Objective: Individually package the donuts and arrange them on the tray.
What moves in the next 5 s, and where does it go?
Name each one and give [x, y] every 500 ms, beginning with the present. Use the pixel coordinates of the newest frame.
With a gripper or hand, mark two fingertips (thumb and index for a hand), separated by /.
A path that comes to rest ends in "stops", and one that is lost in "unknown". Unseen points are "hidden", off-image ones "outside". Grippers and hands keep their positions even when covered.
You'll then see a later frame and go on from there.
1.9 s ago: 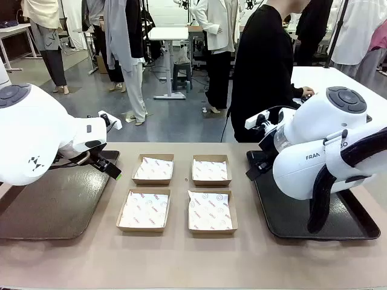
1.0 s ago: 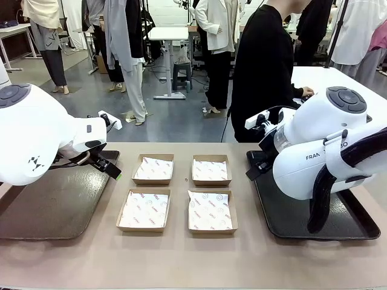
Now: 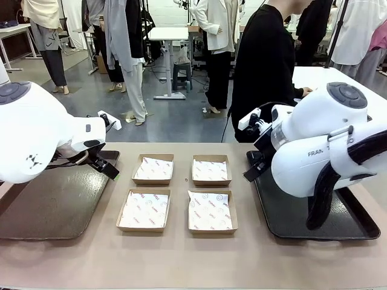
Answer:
yellow glazed donut: hidden hidden hidden hidden [340, 102] [340, 102] [340, 102] [339, 100] [330, 97] [320, 99] [294, 106]
red glazed donut: hidden hidden hidden [329, 109] [329, 109] [329, 109] [329, 109] [326, 108] [314, 105] [293, 103] [262, 104]
chocolate sprinkled donut: hidden hidden hidden [320, 102] [320, 102] [320, 102] [320, 102] [318, 101] [309, 97] [298, 96] [277, 100]
purple drizzled donut: hidden hidden hidden hidden [351, 111] [351, 111] [351, 111] [349, 109] [337, 106] [317, 107] [280, 110]
small black serving tray: hidden hidden hidden [336, 109] [336, 109] [336, 109] [336, 109] [333, 108] [323, 105] [307, 105] [279, 109]
hand on the left: outside outside outside outside [346, 118]/[343, 123] [348, 118]/[345, 123] [352, 117]/[350, 123] [352, 116]/[349, 121] [336, 114]/[332, 119] [303, 114]/[299, 118] [257, 111]/[253, 115]
hand on the right: [307, 95]/[314, 94] outside outside [307, 95]/[314, 95] [308, 95]/[314, 95] [308, 95]/[315, 95] [313, 95]/[319, 95] [314, 94]/[320, 94] [309, 90]/[314, 91] [307, 90]/[312, 92] [296, 100]/[302, 101]
robot's left gripper: [116, 178]/[96, 165] [90, 183]/[72, 165] [81, 183]/[63, 165] [92, 172]/[74, 163] [60, 118]/[60, 141] outside outside outside stops
robot's right gripper: [263, 161]/[245, 177] [288, 152]/[273, 173] [311, 158]/[296, 182] [306, 162]/[292, 173] [363, 141]/[374, 120] outside outside outside stops

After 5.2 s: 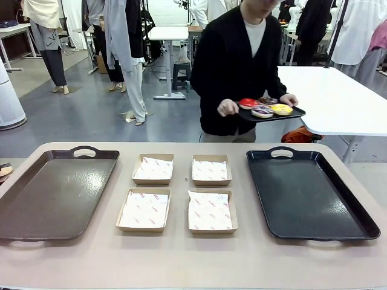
yellow glazed donut: [281, 109] [241, 108] [208, 109] [199, 117] [196, 121] [193, 122] [192, 119] [195, 112] [199, 109] stops
red glazed donut: [249, 104] [213, 100] [186, 99] [177, 103] [169, 106] [164, 108] [163, 106] [167, 100] [171, 98] stops
chocolate sprinkled donut: [267, 102] [234, 100] [209, 100] [203, 106] [197, 108] [193, 109] [191, 107] [194, 101] [198, 98] stops
purple drizzled donut: [262, 112] [220, 108] [183, 107] [172, 114] [166, 118] [162, 120] [162, 118] [166, 111] [171, 107] stops
small black serving tray: [266, 111] [228, 108] [196, 108] [187, 114] [182, 117] [178, 119] [177, 116] [181, 110] [185, 107] stops
hand on the left: [238, 110]/[233, 114] [196, 105]/[192, 108] [163, 103]/[158, 106] [151, 108]/[145, 110] [140, 112]/[134, 115] [136, 115]/[130, 118] [135, 113]/[129, 115] [140, 107]/[134, 109] [145, 104]/[139, 107] [148, 104]/[142, 106] [149, 104]/[143, 107]
hand on the right: [290, 105]/[296, 105] [257, 105]/[263, 106] [232, 107]/[238, 110] [228, 114]/[234, 117] [225, 116]/[231, 119] [220, 116]/[227, 119] [219, 114]/[225, 117] [221, 109]/[227, 111] [224, 105]/[230, 109] stops
robot's right gripper: outside outside outside outside outside outside outside outside outside [361, 153]/[337, 143] [296, 165]/[267, 169]

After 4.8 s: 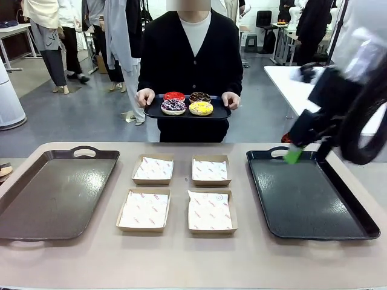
robot's right gripper: [314, 161]/[285, 163] [277, 166]/[247, 168] [257, 183]/[228, 183] [247, 201]/[219, 201] [247, 202]/[219, 202] [247, 202]/[219, 201] [255, 205]/[225, 204] [251, 208]/[221, 208] [235, 210]/[226, 210] [233, 211]/[228, 210] [229, 209]/[229, 209]

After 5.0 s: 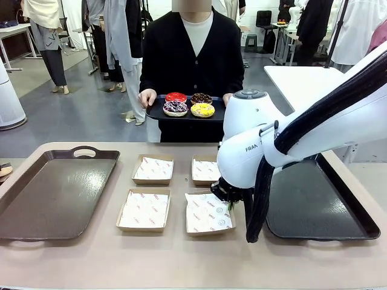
paper-lined cardboard box: [210, 213] [214, 189] [217, 166] [221, 141] [223, 130] [223, 125] stops
yellow glazed donut: [203, 110] [203, 110] [203, 110] [203, 110] [203, 109] [201, 110] [201, 111] [200, 112] [209, 115] [218, 117] [221, 124]
red glazed donut: [176, 98] [176, 98] [176, 98] [176, 97] [176, 97] [176, 99] [175, 100] [174, 103] stops
purple drizzled donut: [175, 109] [175, 109] [175, 109] [175, 108] [175, 108] [174, 110] [174, 112] [173, 114] [176, 115] stops
hand on the left: [150, 105]/[145, 108] [150, 105]/[145, 108] [149, 105]/[145, 108] [149, 104]/[145, 107] [150, 104]/[145, 107] [150, 99]/[143, 105] [181, 100]/[198, 101] [193, 115]/[204, 114] [199, 119]/[210, 120] [205, 124]/[216, 126] [201, 125]/[213, 126]
robot's right gripper: [229, 209]/[229, 209] [235, 191]/[235, 191] [241, 160]/[240, 160] [242, 134]/[241, 134] [243, 121]/[243, 121] stops

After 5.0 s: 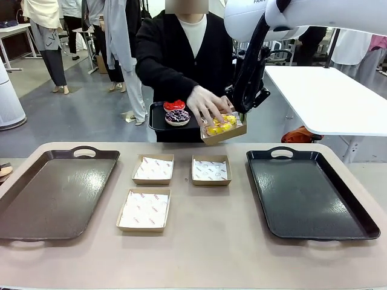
paper-lined cardboard box: [223, 126] [223, 127] [223, 127] [231, 125] [261, 135] [289, 154] [298, 172] [300, 179] stops
yellow glazed donut: [221, 124] [221, 125] [220, 125] [228, 124] [256, 135] [282, 154] [291, 173] [293, 179] stops
red glazed donut: [174, 106] [172, 107] [167, 107] [165, 107] [170, 105] [176, 103] [179, 102] [181, 101] [180, 101] [177, 101] [176, 101]
chocolate sprinkled donut: hidden [198, 106] [194, 107] [192, 106] [196, 105] [201, 104] [204, 103] [206, 102] [205, 102] stops
purple drizzled donut: [177, 118] [173, 118] [168, 119] [166, 118] [170, 116] [176, 113] [179, 112] [181, 111] [180, 111] stops
small black serving tray: [190, 115] [187, 116] [182, 117] [180, 116] [184, 115] [190, 113] [193, 111] [195, 111] [193, 111] stops
hand on the left: [201, 125]/[213, 126] [151, 115]/[152, 120] [139, 114]/[136, 118] [138, 113]/[134, 117] [143, 111]/[139, 115] [149, 108]/[145, 112] [153, 106]/[149, 110] [154, 105]/[150, 110] [153, 105]/[149, 110] stops
hand on the right: [227, 109]/[232, 111] [225, 110]/[231, 112] [221, 111]/[226, 113] [219, 111]/[225, 113] [223, 110]/[229, 113] [229, 108]/[233, 112] [232, 108]/[236, 111] [233, 108]/[238, 111] [232, 107]/[236, 111] stops
robot's left gripper: outside outside outside outside [31, 128]/[4, 146] [75, 154]/[41, 161] [103, 178]/[69, 180] [120, 200]/[88, 197] [127, 218]/[96, 213] stops
robot's right gripper: [242, 120]/[242, 120] [242, 120]/[242, 120] [242, 120]/[242, 120] [244, 119]/[244, 119] [289, 123]/[288, 123] [305, 151]/[304, 151] [317, 170]/[316, 170] [318, 177]/[318, 176] stops

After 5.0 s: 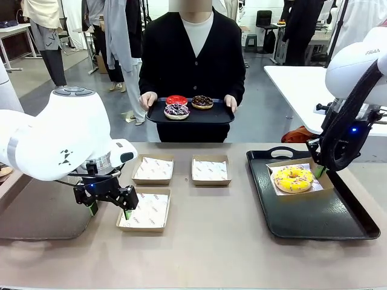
paper-lined cardboard box: [300, 179] [303, 195] [301, 204] [297, 204] [295, 204] [295, 204] [294, 206] [294, 209] stops
yellow glazed donut: [293, 179] [296, 196] [295, 204] [291, 204] [289, 204] [289, 204] [288, 206] stops
robot's left gripper: [128, 217]/[97, 213] [128, 215]/[97, 211] [130, 216]/[100, 211] [133, 215]/[103, 211] [133, 212]/[103, 209] [134, 211]/[105, 209] [132, 212]/[110, 210] [127, 211]/[119, 211] [125, 211]/[120, 211] [123, 210]/[122, 210] [121, 208]/[121, 208]
robot's right gripper: [318, 177]/[317, 177] [321, 191]/[320, 191] [317, 198]/[316, 198] [313, 198]/[313, 198] [312, 198]/[311, 198] [312, 198]/[311, 198] [315, 199]/[306, 198] [320, 198]/[301, 197] [325, 197]/[296, 195] [326, 196]/[295, 194] [332, 191]/[302, 185]

